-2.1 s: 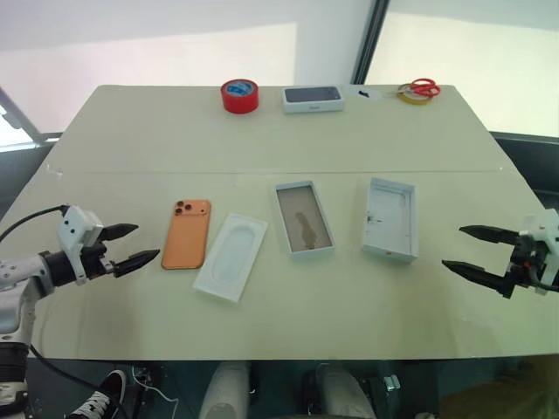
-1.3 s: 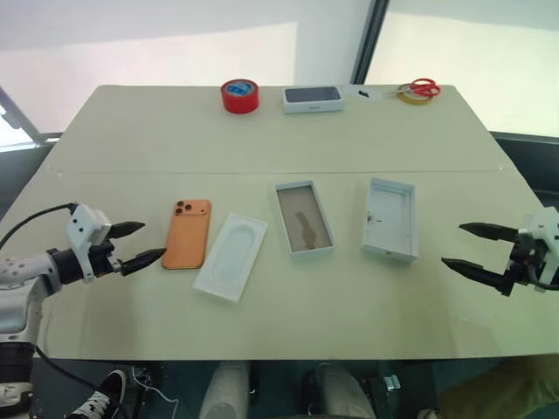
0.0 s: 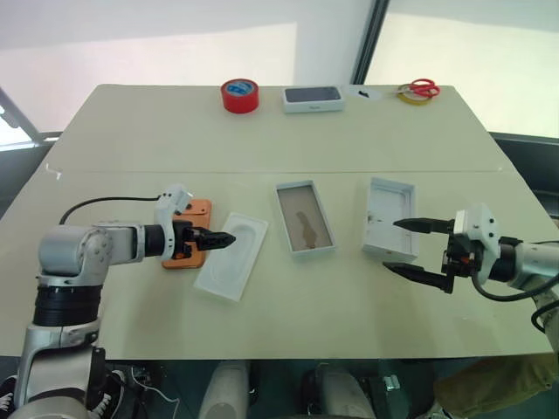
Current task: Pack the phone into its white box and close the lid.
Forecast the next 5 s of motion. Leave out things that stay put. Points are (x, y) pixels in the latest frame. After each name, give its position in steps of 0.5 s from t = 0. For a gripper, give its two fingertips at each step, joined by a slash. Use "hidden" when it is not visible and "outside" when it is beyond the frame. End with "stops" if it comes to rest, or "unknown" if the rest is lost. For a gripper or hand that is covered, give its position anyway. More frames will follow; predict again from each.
white insert tray: (231, 258) (236, 260) (242, 263) (247, 244) (247, 215) (246, 202) (259, 195) (277, 207) (290, 218) (293, 225) (293, 230)
white box base with brown interior: (305, 219) (305, 219) (305, 219) (305, 219) (305, 219) (306, 220) (303, 226) (295, 232) stops
left gripper: (236, 238)/(231, 242) (238, 245)/(234, 247) (236, 250)/(233, 252) (235, 235)/(232, 236) (232, 211)/(230, 213) (231, 199)/(229, 201) (243, 193)/(240, 195) (261, 202)/(259, 205) (275, 212)/(272, 214) (274, 205)/(270, 209) (245, 193)/(247, 202)
right gripper: (393, 223)/(383, 264) (394, 223)/(383, 262) (395, 220)/(383, 260) (369, 222)/(360, 262) (321, 230)/(320, 268) (307, 244)/(308, 267) (300, 256)/(298, 263) (314, 250)/(312, 266) (353, 229)/(348, 255) (347, 213)/(341, 233) (313, 211)/(310, 219)

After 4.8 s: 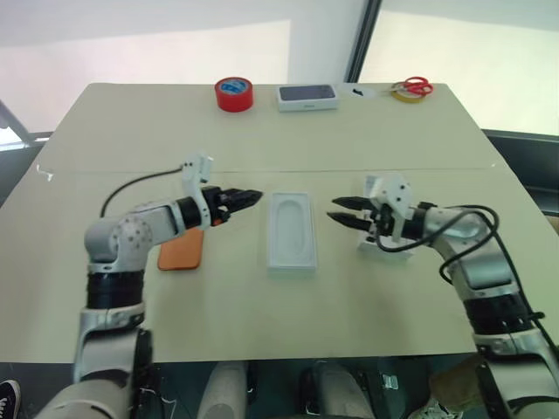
orange phone: (187, 234) (187, 234) (182, 235) (180, 235) (184, 234) (195, 231) (206, 228) (210, 225) (215, 218) (221, 212) (236, 198)
white insert tray: (291, 230) (295, 230) (291, 232) (290, 232) (289, 232) (290, 233) (291, 234) (291, 234) (291, 233) (291, 233) (278, 226)
white box base with brown interior: (292, 233) (294, 233) (291, 234) (290, 235) (290, 235) (290, 235) (290, 235) (290, 235) (290, 235) (291, 236) (278, 229)
left gripper: (263, 194)/(256, 200) (218, 191)/(234, 204) (207, 205)/(205, 214) (185, 219)/(177, 225) (181, 227)/(174, 233) (197, 229)/(190, 234) (213, 232)/(207, 235) (218, 229)/(212, 233) (224, 222)/(218, 226) (229, 215)/(224, 220) (244, 201)/(239, 206)
right gripper: (332, 201)/(327, 213) (286, 225)/(286, 228) (272, 197)/(272, 199) (238, 207)/(238, 210) (219, 228)/(219, 231) (223, 228)/(223, 232) (226, 229)/(226, 232) (240, 237)/(240, 241) (263, 252)/(262, 256) (285, 267)/(285, 271) (275, 263)/(274, 267)

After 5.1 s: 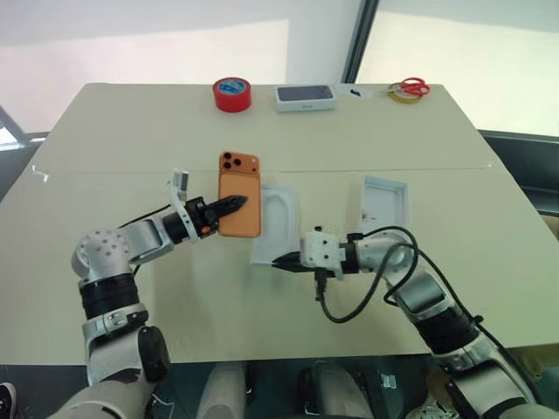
orange phone: (239, 195) (252, 211) (262, 225) (265, 228) (266, 230) (296, 232) (333, 236) (332, 236) (331, 236) (328, 235) (326, 235)
white insert tray: (275, 224) (264, 230) (264, 230) (265, 230) (267, 230) (278, 231) hidden hidden hidden hidden hidden
white box base with brown interior: (275, 228) (264, 232) (264, 232) (265, 233) (267, 233) (296, 236) (334, 239) (333, 239) (332, 238) (329, 238) (327, 237)
white box lid with orange phone picture: (385, 219) (385, 219) (385, 219) (386, 219) (387, 219) (398, 221) (408, 220) (407, 218) (406, 215) (403, 212) (384, 189)
left gripper: (247, 198)/(242, 203) (259, 215)/(255, 218) (270, 216)/(261, 223) (258, 223)/(253, 228) (247, 228)/(246, 231) (272, 232)/(272, 234) (304, 234)/(304, 238) (285, 223)/(290, 238) (266, 212)/(275, 238) stops
right gripper: (272, 261)/(271, 265) (281, 238)/(279, 266) (305, 224)/(301, 251) (302, 228)/(300, 245) (300, 232)/(300, 239) (320, 235)/(320, 237) (360, 235)/(358, 238) (376, 230)/(365, 237) (393, 225)/(372, 236) (386, 225)/(369, 230) (366, 207)/(360, 207)

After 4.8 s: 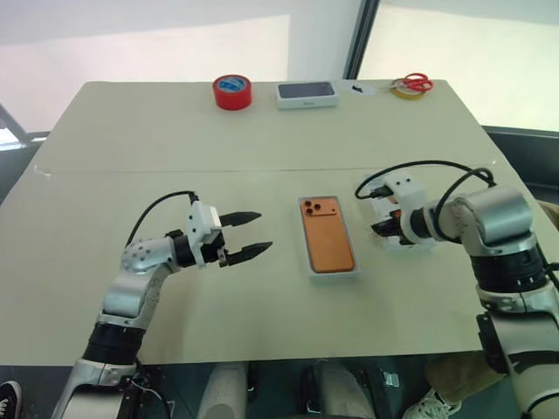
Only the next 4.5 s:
white box base with brown interior: (328, 237) (326, 237) (325, 237) (326, 237) (329, 237) (332, 237) (336, 237) stops
white box lid with orange phone picture: (401, 211) (359, 155) (307, 200) (294, 222) (308, 227) (322, 233) (326, 233) (339, 233) (343, 234) (339, 235)
left gripper: (262, 215)/(273, 243) (263, 206)/(275, 233) (260, 209)/(263, 218) (273, 214)/(273, 216) (297, 220)/(297, 223) (321, 227)/(321, 230) (286, 236)/(286, 238) (308, 229)/(308, 231) (314, 228)/(314, 230) (333, 221)/(333, 223)
right gripper: (378, 227)/(371, 227) (348, 178)/(343, 176) (306, 226)/(302, 224) (304, 237)/(301, 234) (330, 224)/(326, 221) (355, 210)/(351, 207) (355, 208)/(355, 209) (361, 221)/(361, 223) (364, 222)/(364, 224) (354, 230)/(354, 233)

